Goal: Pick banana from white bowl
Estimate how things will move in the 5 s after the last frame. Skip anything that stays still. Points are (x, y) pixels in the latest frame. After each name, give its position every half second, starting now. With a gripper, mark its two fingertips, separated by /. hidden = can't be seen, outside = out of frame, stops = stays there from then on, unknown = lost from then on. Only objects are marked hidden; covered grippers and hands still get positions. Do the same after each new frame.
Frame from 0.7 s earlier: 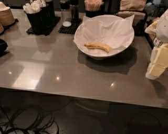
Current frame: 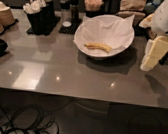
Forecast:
robot gripper: (144, 69)/(140, 25) (130, 55)/(124, 17) (122, 50)/(117, 16) (118, 49)/(114, 18) (110, 47)/(106, 19) (108, 48)/(105, 21) (105, 48)/(103, 23) (102, 47)/(100, 27) (101, 44)/(99, 32) (99, 47)/(97, 33) (99, 48)/(97, 36)

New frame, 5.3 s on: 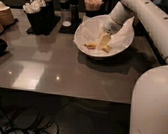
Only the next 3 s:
yellow banana: (99, 47) (99, 47) (99, 47) (99, 47) (100, 47) (102, 43) (104, 38)
robot gripper: (98, 49)/(97, 37) (99, 51)/(99, 40) (99, 51)/(99, 41) (99, 50)/(99, 42) (99, 49)/(99, 43) (101, 44)/(100, 38) (102, 40)/(101, 33)

